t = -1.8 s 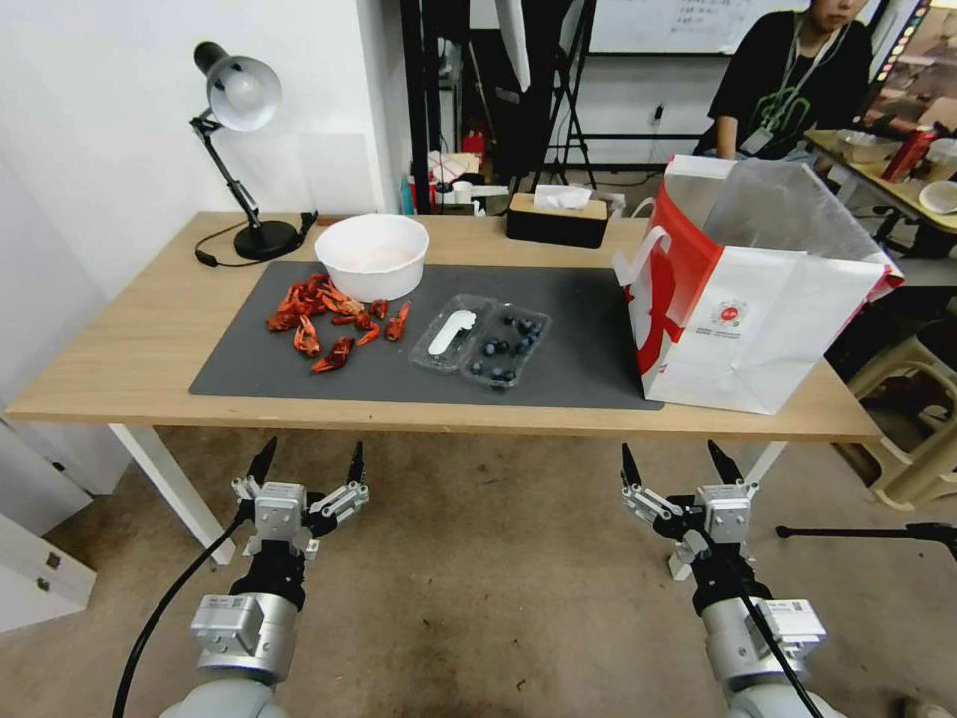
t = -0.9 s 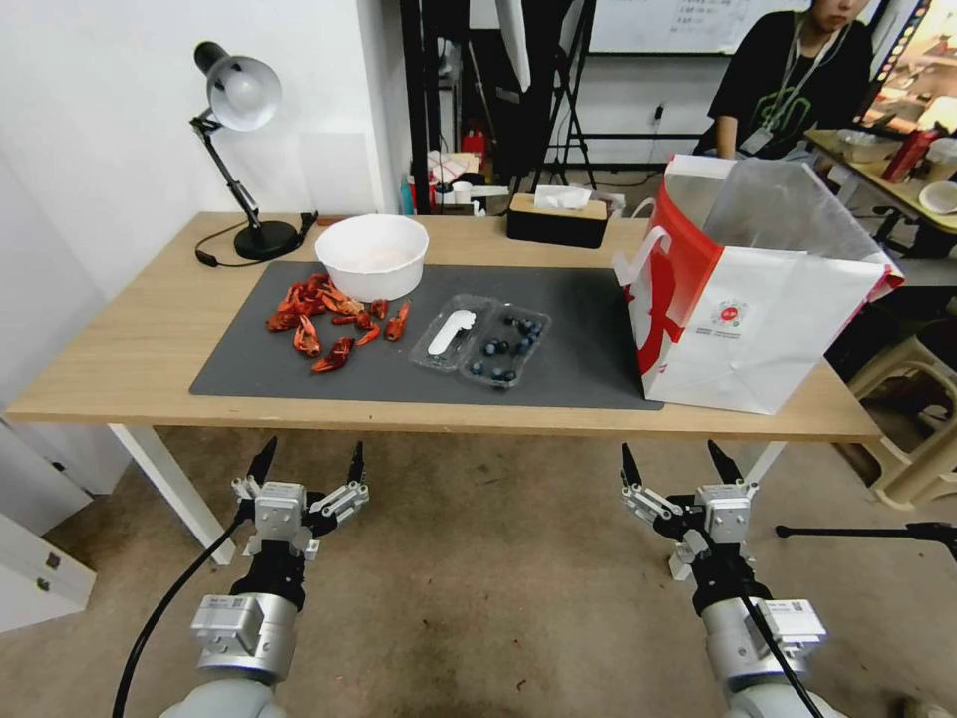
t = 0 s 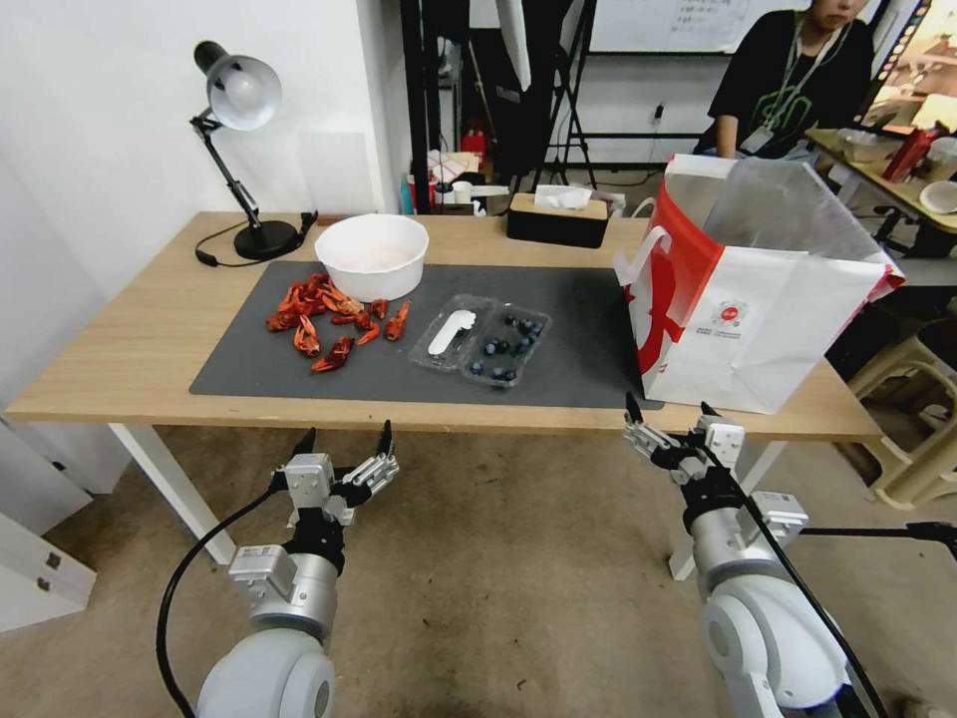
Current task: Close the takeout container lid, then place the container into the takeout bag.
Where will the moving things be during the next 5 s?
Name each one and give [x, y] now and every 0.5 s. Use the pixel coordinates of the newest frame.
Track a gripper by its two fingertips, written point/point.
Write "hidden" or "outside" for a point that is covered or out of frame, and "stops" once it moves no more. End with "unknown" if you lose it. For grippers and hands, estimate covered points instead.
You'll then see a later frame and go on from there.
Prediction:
robot's left gripper: [318, 431]/[389, 423] [315, 429]/[387, 422] [304, 432]/[376, 423] [298, 433]/[370, 423] [296, 434]/[368, 424] [299, 435]/[371, 424] [300, 435]/[372, 425] [299, 434]/[370, 425] [299, 434]/[371, 426] [374, 428]/[427, 408] [456, 419]/[481, 371]
robot's right gripper: [702, 404]/[630, 395] [637, 389]/[572, 379] [584, 368]/[522, 359] [568, 374]/[507, 367] [581, 378]/[520, 371] [602, 376]/[542, 368] [604, 349]/[544, 337] [645, 363]/[568, 367] [659, 420]/[578, 420] [661, 426]/[581, 425] [682, 434]/[601, 430]

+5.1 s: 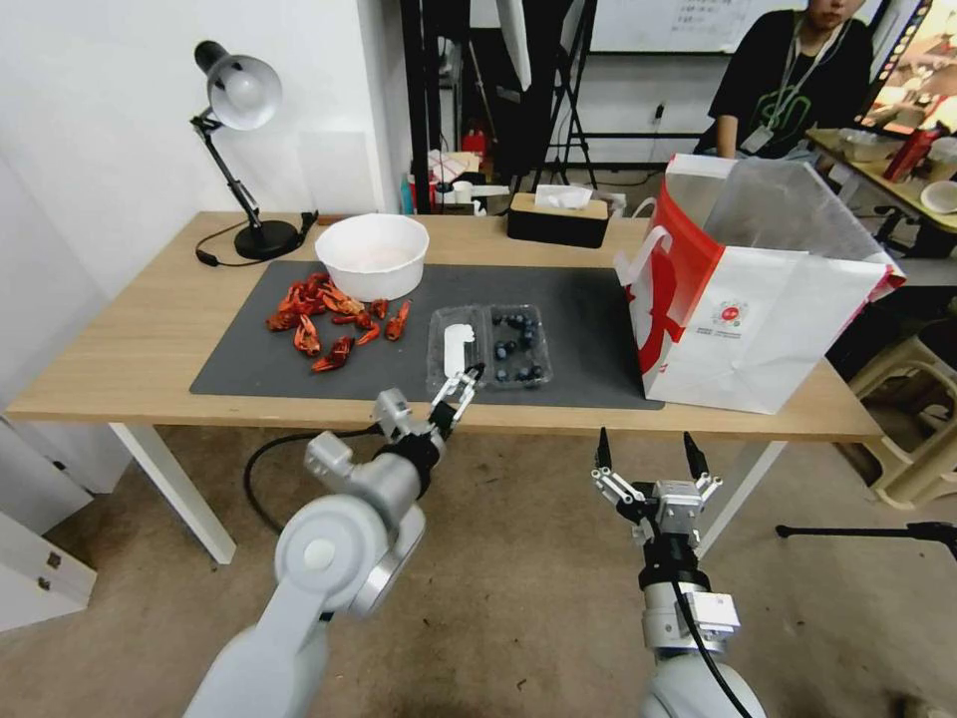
clear plastic blueberry container: [489, 349] [489, 349] [489, 349] [488, 348] [485, 343] [489, 335] [497, 332] [510, 334] stops
robot's left gripper: [466, 415]/[490, 365] [482, 400]/[503, 348] [476, 395]/[496, 343] [471, 392]/[490, 341] [465, 387]/[486, 337] [455, 359]/[498, 332] [454, 336]/[501, 313] [487, 333]/[522, 295] [502, 347]/[526, 301] [504, 346]/[521, 327] [519, 348]/[519, 348]
robot's right gripper: [686, 434]/[605, 430] [693, 432]/[612, 427] [699, 428]/[618, 423] [701, 426]/[619, 420] [703, 425]/[621, 419] [704, 426]/[622, 420] [707, 427]/[624, 421] [709, 427]/[626, 420] [713, 428]/[630, 420] [706, 415]/[627, 405] [685, 400]/[617, 382]

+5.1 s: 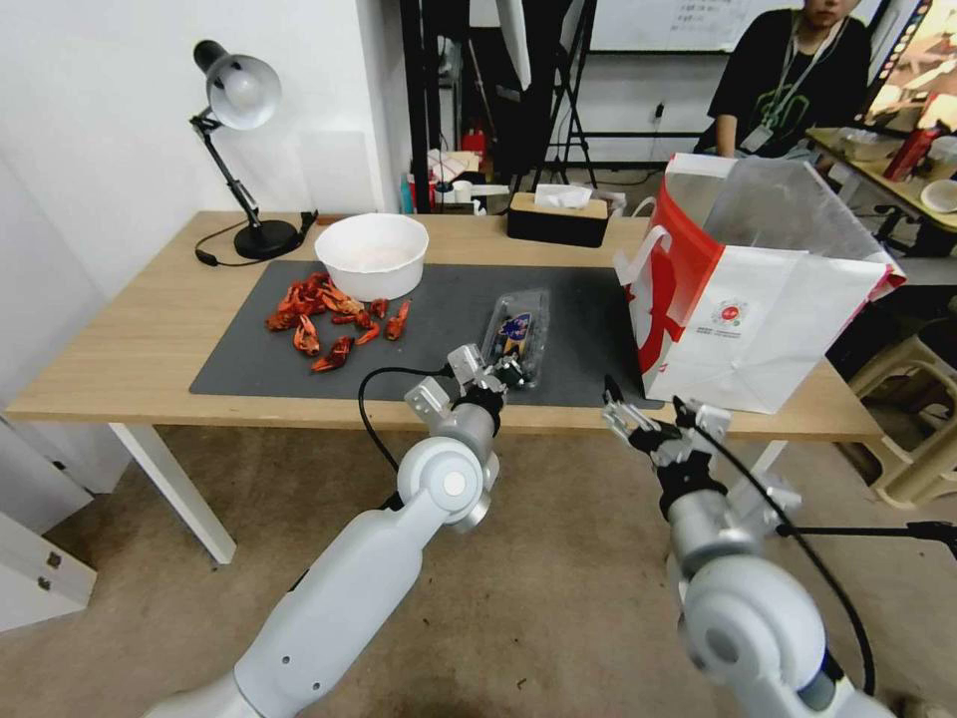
clear plastic blueberry container: [514, 340] [514, 342] [514, 343] [516, 340] [518, 339] [519, 344] [524, 343] [525, 343] [533, 344] [535, 344] [527, 324]
robot's left gripper: [519, 350]/[520, 350] [523, 355]/[524, 355] [522, 357]/[522, 357] [521, 360]/[521, 360] [521, 358]/[521, 358] [518, 356]/[518, 356] [484, 339]/[495, 337] [397, 349]/[444, 354] [316, 381]/[384, 385] [298, 415]/[365, 417] [291, 418]/[359, 420]
robot's right gripper: [669, 395]/[606, 374] [636, 362]/[585, 334] [585, 353]/[541, 323] [569, 354]/[527, 326] [550, 355]/[522, 336] [533, 348]/[529, 345] [536, 346]/[535, 346] [536, 346]/[536, 346] [541, 349]/[541, 349] [545, 349]/[544, 349] [539, 332]/[539, 332]

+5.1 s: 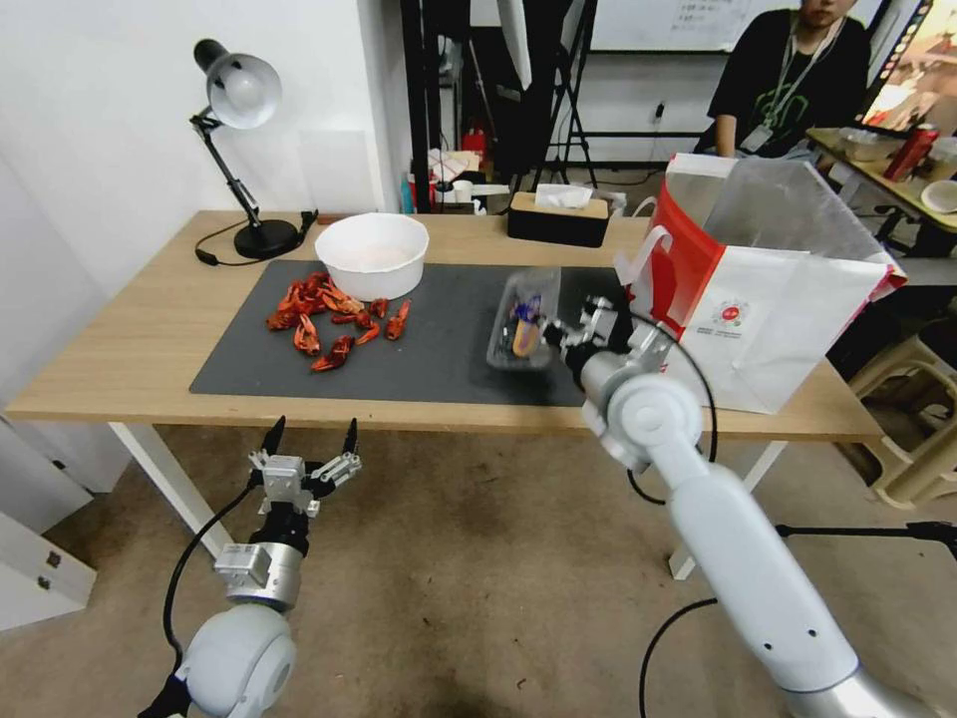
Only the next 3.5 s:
clear plastic blueberry container: [525, 319] [621, 171] [791, 104] [743, 214] hidden hidden hidden hidden
robot's right gripper: [539, 317]/[539, 317] [631, 153]/[630, 153] [841, 97]/[841, 97] [829, 162]/[795, 152] [808, 120]/[763, 82] [666, 244]/[595, 254] [688, 358]/[611, 367] [680, 416]/[604, 418]

